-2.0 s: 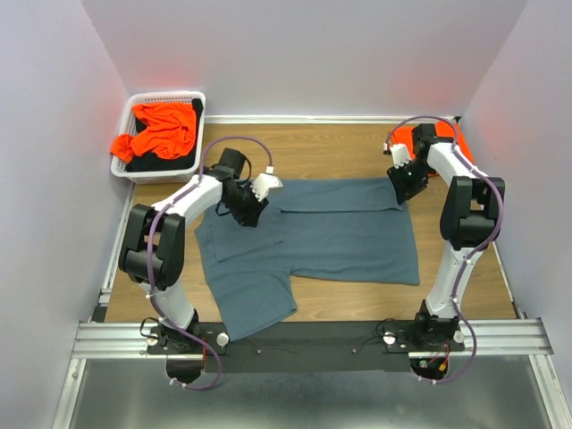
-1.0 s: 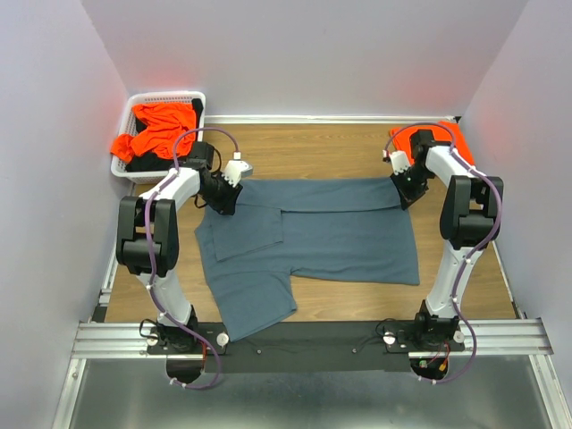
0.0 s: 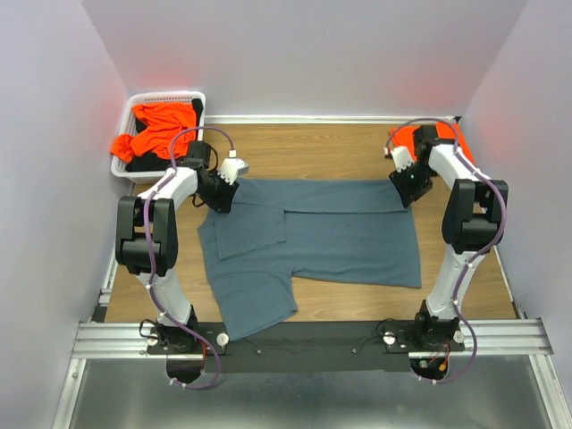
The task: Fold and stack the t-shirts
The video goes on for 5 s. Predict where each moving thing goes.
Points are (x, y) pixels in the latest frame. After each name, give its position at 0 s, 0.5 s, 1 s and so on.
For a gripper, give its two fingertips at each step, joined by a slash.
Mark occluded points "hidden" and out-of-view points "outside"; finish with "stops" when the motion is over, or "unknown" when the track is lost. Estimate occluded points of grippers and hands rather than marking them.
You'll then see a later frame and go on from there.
blue-gray t-shirt: (298, 243) (298, 243) (298, 219) (298, 214) (298, 214) (298, 214) (298, 214) (298, 213) (297, 212) (298, 210) (302, 205)
robot's left gripper: (224, 206)/(230, 210) (225, 203)/(230, 207) (227, 185)/(231, 187) (220, 172)/(229, 182) (213, 247)/(217, 258) (215, 247)/(218, 258) (221, 251)/(224, 264) (226, 255)/(229, 267) (224, 255)/(224, 255) (222, 256)/(222, 256) (223, 225)/(223, 225)
robot's right gripper: (404, 206)/(413, 200) (387, 201)/(390, 199) (382, 180)/(388, 176) (382, 179)/(402, 166) (403, 244)/(410, 236) (406, 251)/(411, 245) (406, 257)/(409, 252) (410, 251)/(410, 251) (411, 247)/(411, 247) (417, 241)/(417, 241) (417, 223)/(417, 223)

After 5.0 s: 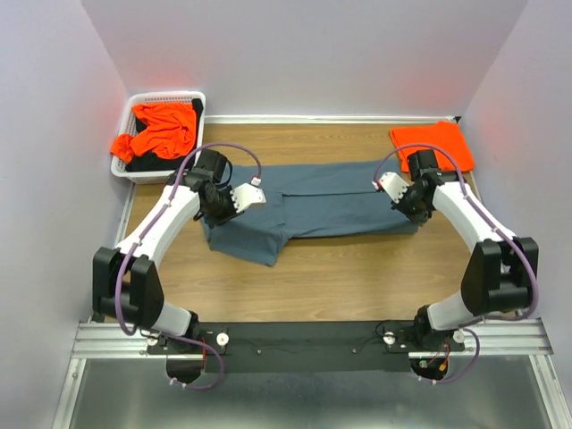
blue-gray t-shirt: (302, 205) (304, 199) (305, 197) (305, 196) (305, 195) (307, 194) (307, 194) (307, 194) (307, 198) stops
robot's left gripper: (223, 223)/(223, 223) (226, 198)/(226, 198) (227, 195)/(227, 195) (226, 194)/(226, 194) (227, 195)/(227, 195) (212, 186)/(218, 196) (199, 219)/(206, 227) (208, 228)/(209, 228) (208, 236)/(208, 236) (202, 223)/(207, 228) (214, 234)/(220, 239)
robot's right gripper: (417, 221)/(417, 221) (413, 204)/(413, 204) (409, 198)/(409, 198) (406, 193)/(406, 193) (405, 189)/(405, 189) (407, 189)/(414, 182) (407, 212)/(415, 208) (406, 217)/(409, 216) (410, 224)/(410, 224) (398, 199)/(406, 197) (321, 213)/(329, 210)

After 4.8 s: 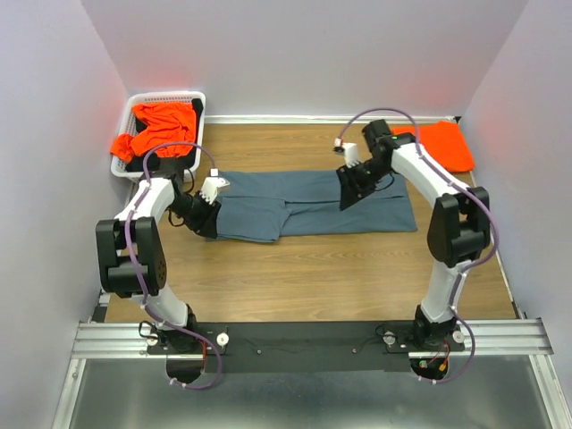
robot's left gripper: (212, 230)/(217, 236) (215, 235)/(221, 239) (215, 234)/(222, 238) (216, 233)/(222, 236) (218, 229)/(219, 230) (214, 228)/(219, 231) (214, 231)/(218, 234) (215, 232)/(218, 234) (217, 232)/(218, 233) (217, 220)/(217, 220) (220, 189)/(220, 189)
robot's right gripper: (341, 208)/(348, 204) (297, 226)/(305, 224) (276, 238)/(287, 237) (271, 240)/(279, 239) (275, 240)/(275, 240) (275, 240)/(275, 240) (275, 240)/(275, 240) (275, 240)/(275, 240) (275, 240)/(275, 240) (276, 236)/(276, 236) (280, 204)/(280, 204)

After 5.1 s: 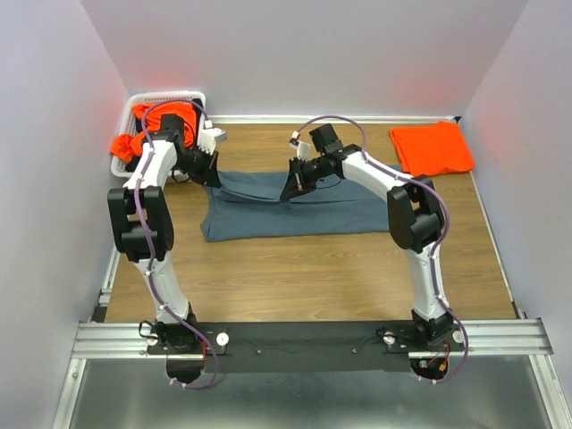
blue-gray t-shirt: (308, 203) (308, 203) (308, 203) (308, 203) (308, 203) (308, 203) (308, 203) (308, 203) (307, 200) (306, 195) (305, 191)
robot's left gripper: (221, 185)/(221, 185) (225, 175)/(225, 175) (230, 174)/(230, 174) (230, 180)/(230, 180) (225, 192)/(225, 192) (222, 202)/(222, 202) (217, 205)/(218, 205) (219, 195)/(222, 197) (230, 190)/(232, 191) (234, 178)/(234, 178) (238, 153)/(241, 155)
robot's right gripper: (280, 200)/(280, 200) (282, 196)/(282, 196) (286, 194)/(286, 194) (286, 195)/(286, 195) (288, 203)/(288, 203) (286, 221)/(286, 221) (282, 221)/(288, 223) (281, 204)/(284, 204) (275, 213)/(275, 213) (285, 206)/(289, 206) (339, 165)/(344, 163)

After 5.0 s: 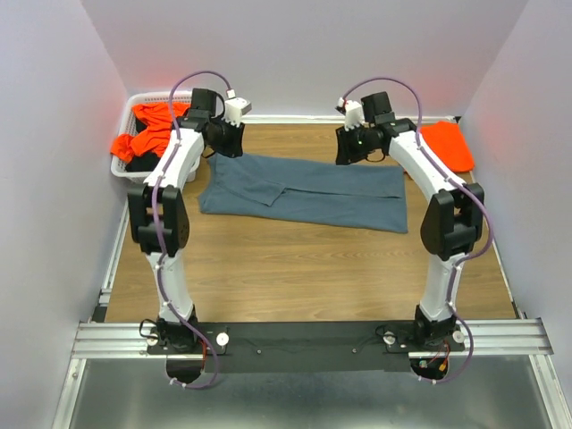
blue-gray t-shirt: (305, 191) (305, 191) (303, 205) (265, 240) (265, 240) (277, 226) (294, 208) (308, 198) (313, 196) stops
robot's left gripper: (237, 152)/(241, 154) (241, 196)/(241, 196) (241, 184)/(241, 184) (248, 145)/(248, 145) (246, 207)/(246, 207) (249, 217)/(249, 217) (269, 194)/(269, 194) (272, 187)/(272, 187) (260, 145)/(274, 157) (242, 110)/(260, 144) (285, 261)/(278, 283)
robot's right gripper: (336, 164)/(341, 162) (364, 192)/(364, 192) (358, 222)/(358, 222) (312, 243)/(313, 243) (302, 209)/(303, 209) (312, 203)/(313, 203) (330, 185)/(331, 185) (339, 173)/(340, 172) (332, 155)/(352, 145) (344, 157)/(361, 134) (344, 275)/(346, 253)

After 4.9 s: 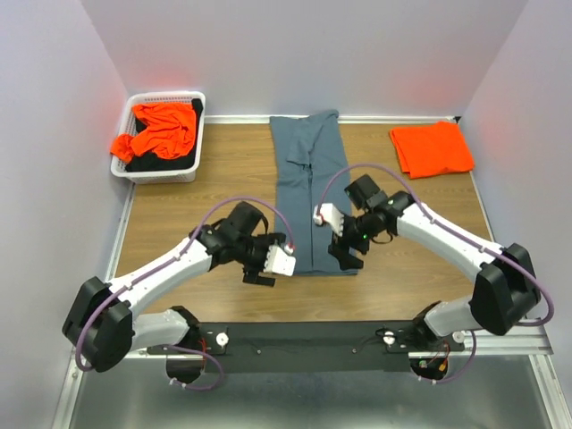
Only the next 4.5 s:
blue-gray t-shirt: (313, 196) (313, 196) (313, 196) (311, 200) (311, 205) (311, 197) (312, 186) (310, 180) stops
robot's left gripper: (279, 252)/(272, 279) (285, 264)/(281, 280) (284, 268)/(282, 274) (281, 279)/(281, 279) (280, 281)/(280, 281) (281, 244)/(281, 244) (282, 205)/(282, 205) (279, 183)/(279, 183) (281, 181)/(281, 181) (270, 161)/(273, 172)
robot's right gripper: (342, 267)/(345, 243) (345, 278)/(346, 261) (342, 274)/(342, 264) (341, 277)/(341, 277) (345, 277)/(345, 277) (344, 249)/(344, 249) (344, 210)/(344, 210) (339, 189)/(339, 189) (338, 183)/(338, 183) (339, 157)/(344, 147)

